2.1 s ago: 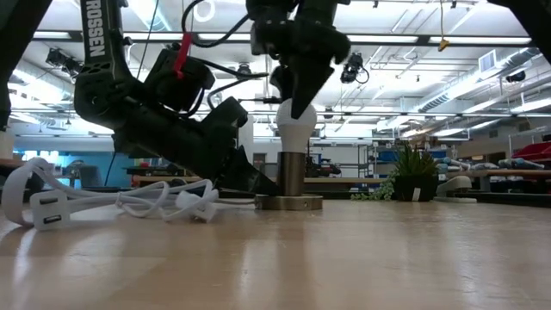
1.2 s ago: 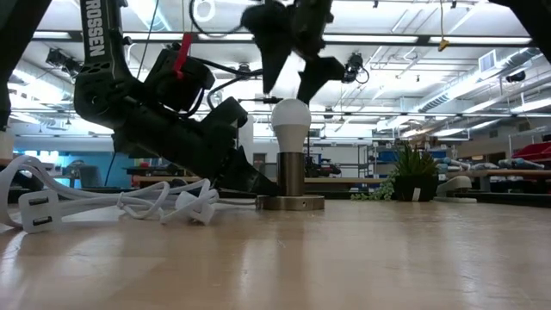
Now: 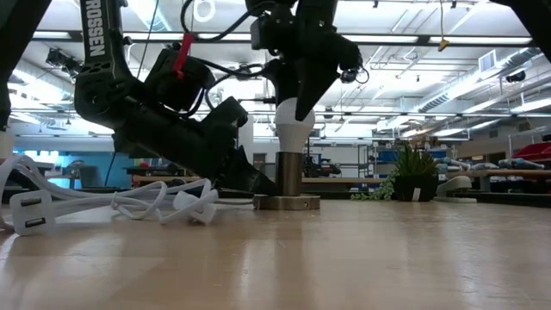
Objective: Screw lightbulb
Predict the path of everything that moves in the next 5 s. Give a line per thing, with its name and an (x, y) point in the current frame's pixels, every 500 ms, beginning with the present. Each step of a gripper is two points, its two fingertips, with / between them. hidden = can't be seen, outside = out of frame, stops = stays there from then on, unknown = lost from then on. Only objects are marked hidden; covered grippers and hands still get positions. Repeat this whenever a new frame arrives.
robot's right gripper: (299, 120)/(280, 122) (262, 71)/(278, 88) (274, 108)/(303, 120) (280, 115)/(292, 123) (293, 116)/(275, 113) (273, 76)/(288, 88) (274, 96)/(298, 110) (279, 116)/(298, 127) (290, 119)/(274, 120) (270, 83)/(268, 89) (273, 103)/(300, 115)

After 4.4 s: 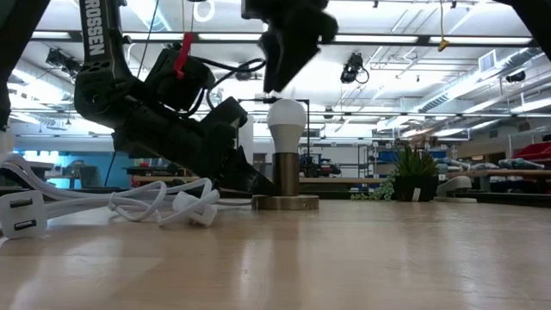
robot's right gripper: (276, 91)/(265, 92) (271, 96)/(295, 108) (275, 116)/(302, 128) (294, 119)/(283, 123) (290, 92)/(276, 95) (278, 92)/(304, 103) (272, 113)/(300, 125) (281, 115)/(294, 124) (298, 116)/(283, 120) (301, 120)/(279, 117) (296, 106)/(274, 103)

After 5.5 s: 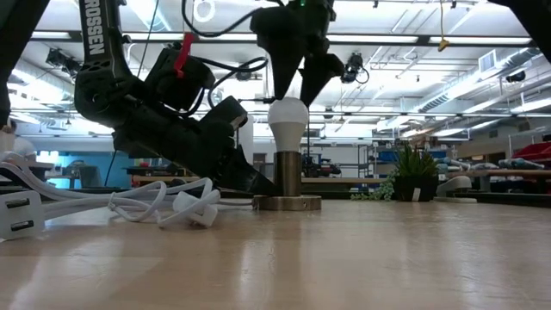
robot's right gripper: (279, 99)/(302, 110) (275, 125)/(302, 134) (288, 129)/(290, 133) (304, 128)/(283, 127) (306, 123)/(283, 120) (300, 120)/(286, 119) (285, 100)/(299, 116) (269, 117)/(297, 132) (281, 123)/(293, 133) (301, 126)/(282, 129) (304, 118)/(282, 120)

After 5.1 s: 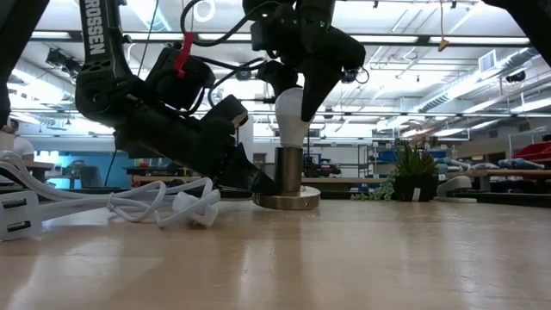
white light bulb: (294, 126) (284, 133) (287, 133) (288, 133) (289, 133) (290, 132) (285, 132) (280, 133) (280, 133) (284, 124) (288, 113)
robot's right gripper: (304, 118)/(282, 120) (291, 114)/(290, 120) (273, 106)/(296, 124) (266, 113)/(292, 129) (275, 125)/(292, 136) (295, 128)/(282, 133) (297, 128)/(279, 130) (285, 104)/(280, 112) (262, 108)/(288, 124) (273, 123)/(288, 132) (289, 115)/(276, 119)

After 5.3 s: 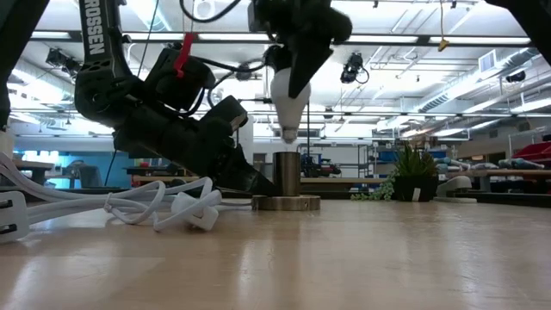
white light bulb: (291, 106) (317, 127) (342, 149) (368, 171) (368, 180) (368, 189) (382, 189) (412, 189) (435, 189) (428, 189) (405, 189)
metal lamp socket base: (287, 181) (276, 181) (266, 181) (256, 181) stops
robot's left gripper: (272, 203)/(272, 203) (273, 201)/(273, 201) (251, 190)/(251, 190) (247, 187)/(247, 187) (247, 187)/(247, 187) (248, 180)/(248, 180) (240, 141)/(240, 141) (239, 109)/(239, 109) (229, 86)/(229, 86) (221, 87)/(221, 87) (209, 100)/(209, 100)
robot's right gripper: (291, 97)/(277, 103) (328, 82)/(319, 94) (343, 126)/(336, 144) (363, 160)/(361, 176) (348, 174)/(350, 181) (354, 155)/(353, 160) (317, 133)/(316, 133) (361, 139)/(361, 139) (414, 150)/(414, 150) (464, 175)/(465, 175) (439, 169)/(439, 169)

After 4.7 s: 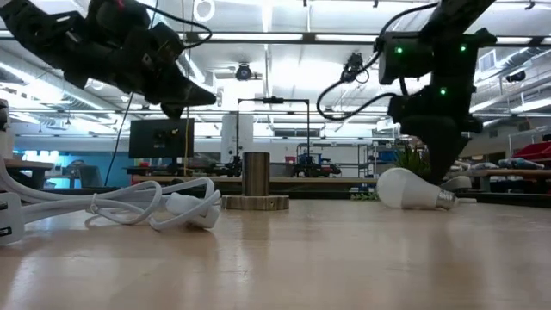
white light bulb: (417, 189) (394, 189) (370, 189) (357, 189) (339, 188) (336, 188) (338, 188) (343, 189) (347, 189) (342, 188) (338, 188)
robot's left gripper: (216, 95)/(216, 95) (207, 98)/(207, 98) (208, 96)/(208, 96) (208, 86)/(208, 86) (207, 87)/(207, 87) (207, 85)/(207, 85) (195, 65)/(195, 65) (183, 67)/(183, 67) (181, 79)/(181, 79) (172, 73)/(172, 73) (163, 64)/(163, 64)
robot's right gripper: (440, 181)/(440, 181) (451, 179)/(451, 179) (370, 176)/(370, 176) (409, 194)/(409, 194) (374, 184)/(374, 184) (367, 184)/(367, 184) (335, 130)/(335, 130) (331, 113)/(330, 113) (381, 95)/(381, 95) (403, 92)/(403, 92) (412, 84)/(412, 84)

